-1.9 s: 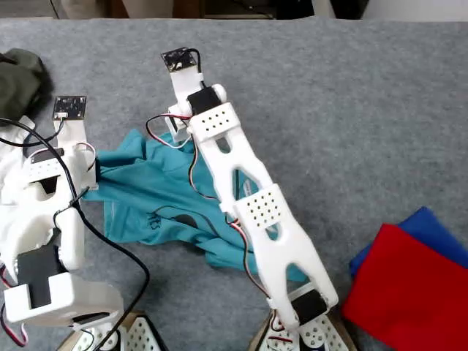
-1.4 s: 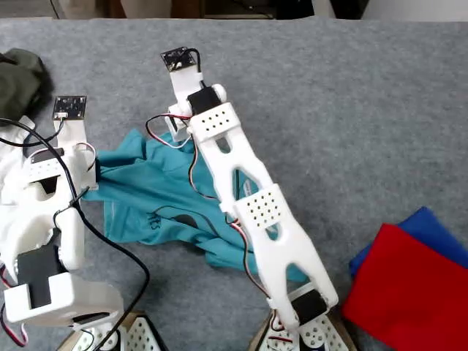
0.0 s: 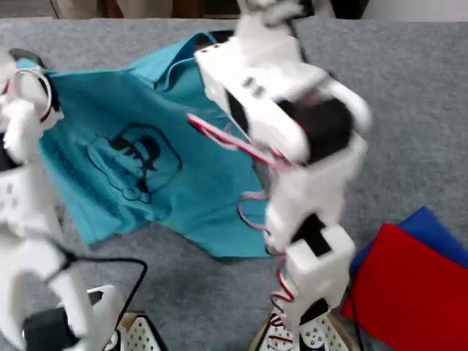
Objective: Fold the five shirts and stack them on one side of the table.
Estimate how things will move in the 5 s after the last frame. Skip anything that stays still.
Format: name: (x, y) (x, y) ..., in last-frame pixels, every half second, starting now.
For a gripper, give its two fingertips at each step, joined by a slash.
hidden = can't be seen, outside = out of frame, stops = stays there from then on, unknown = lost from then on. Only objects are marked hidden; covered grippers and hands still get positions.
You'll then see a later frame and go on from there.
teal T-shirt: (155, 143) (162, 156) (176, 186) (187, 160) (195, 144) (211, 166) (191, 185) (178, 162) (176, 162) (171, 156) (169, 156)
left gripper: (31, 70)/(37, 69) (9, 127)/(18, 126) (11, 183)/(21, 183) (14, 175)/(20, 175) (0, 171)/(0, 169) (1, 189)/(4, 187) (18, 181)/(28, 179) (62, 137)/(69, 136) (66, 111)/(73, 109) (71, 82)/(78, 81) (67, 86)/(73, 86)
right gripper: (203, 36)/(210, 33) (286, 69)/(292, 63) (319, 78)/(327, 73) (333, 33)/(343, 29) (374, 4)/(385, 1) (413, 14)/(424, 7) (316, 23)/(326, 18) (223, 2)/(230, 1) (218, 11)/(225, 9) (227, 12)/(234, 10) (227, 38)/(234, 36)

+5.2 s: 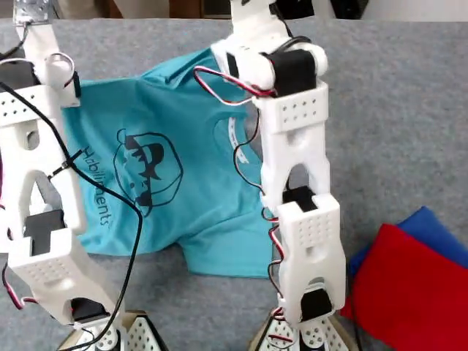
teal T-shirt: (168, 159) (172, 176) (177, 192) (179, 205) (179, 207) stops
left gripper: (63, 94)/(69, 93) (71, 127)/(76, 127) (78, 161)/(83, 161) (88, 199)/(94, 199) (89, 214)/(94, 214) (94, 226)/(99, 226) (89, 226)/(101, 227) (92, 224)/(108, 226) (88, 219)/(103, 220) (83, 220)/(96, 221) (81, 226)/(92, 228)
right gripper: (227, 56)/(233, 54) (238, 95)/(244, 93) (249, 133)/(254, 131) (250, 200)/(255, 197) (251, 230)/(256, 227) (252, 241)/(257, 238) (246, 250)/(255, 242) (254, 248)/(265, 240) (255, 247)/(264, 239) (256, 250)/(263, 243) (258, 255)/(265, 248)

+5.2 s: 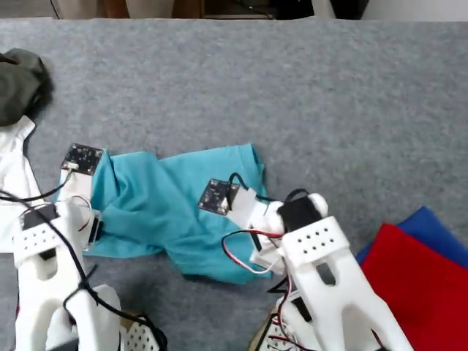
teal T-shirt: (177, 209) (178, 211) (178, 213) (177, 210) (175, 207) (177, 205) (177, 205) (177, 205) (176, 201) (174, 196) (173, 192)
left gripper: (80, 228)/(91, 231) (68, 208)/(81, 208) (60, 188)/(76, 186) (64, 177)/(77, 173) (66, 167)/(76, 163) (73, 147)/(83, 144) (88, 165)/(95, 162) (86, 166)/(93, 164) (75, 167)/(83, 165) (65, 168)/(72, 166) (61, 177)/(68, 175)
right gripper: (260, 257)/(266, 251) (249, 202)/(255, 197) (241, 156)/(246, 153) (244, 151)/(249, 148) (247, 145)/(252, 142) (248, 137)/(253, 135) (248, 142)/(253, 139) (244, 162)/(249, 159) (249, 149)/(255, 146) (255, 136)/(260, 133) (259, 131)/(264, 128)

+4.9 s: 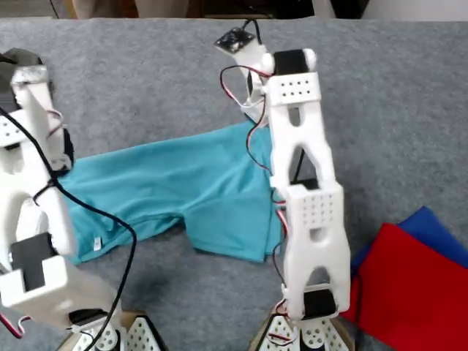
left gripper: (57, 169)/(64, 167) (78, 210)/(85, 208) (78, 226)/(86, 224) (71, 232)/(78, 230) (71, 205)/(78, 204) (80, 214)/(88, 212) (92, 234)/(99, 232) (78, 197)/(85, 196) (64, 180)/(72, 178) (69, 184)/(76, 181) (67, 177)/(74, 175)
right gripper: (259, 126)/(264, 123) (258, 153)/(263, 150) (261, 172)/(266, 169) (272, 167)/(277, 164) (267, 147)/(272, 144) (265, 139)/(270, 136) (265, 134)/(270, 131) (257, 115)/(262, 112) (262, 145)/(267, 142) (263, 186)/(268, 183) (287, 183)/(292, 180)

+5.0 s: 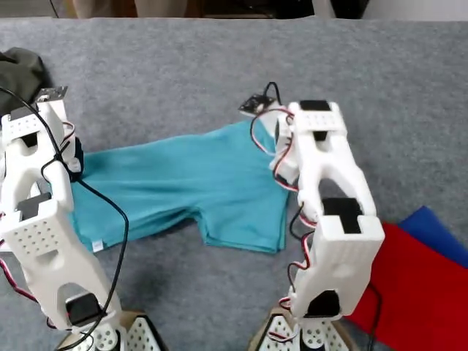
left gripper: (67, 177)/(74, 175) (64, 181)/(71, 179) (81, 220)/(89, 218) (84, 236)/(92, 234) (72, 207)/(79, 205) (75, 185)/(83, 183) (75, 180)/(83, 177) (72, 175)/(79, 173) (84, 212)/(91, 210) (82, 232)/(90, 231) (77, 246)/(84, 245)
right gripper: (287, 183)/(292, 180) (268, 152)/(273, 149) (258, 137)/(263, 134) (259, 138)/(264, 135) (263, 129)/(268, 127) (266, 139)/(271, 136) (268, 174)/(273, 171) (276, 163)/(281, 160) (277, 192)/(282, 190) (273, 194)/(279, 191) (269, 186)/(274, 182)

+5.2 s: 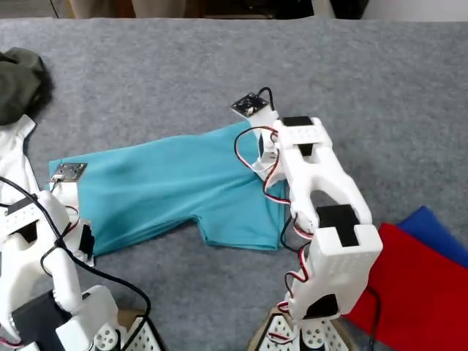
left gripper: (75, 251)/(82, 250) (67, 235)/(75, 234) (59, 220)/(67, 218) (53, 210)/(62, 208) (54, 224)/(62, 222) (54, 237)/(62, 236) (52, 242)/(60, 240) (49, 244)/(57, 243) (47, 246)/(55, 245) stops
right gripper: (267, 183)/(273, 179) (262, 206)/(270, 200) (258, 229)/(268, 220) (253, 248)/(264, 237) (248, 255)/(255, 241) (242, 261)/(247, 246) (240, 260)/(244, 247) (240, 257)/(242, 247) (240, 252)/(241, 246) (239, 242)/(241, 236) (238, 232)/(240, 226)

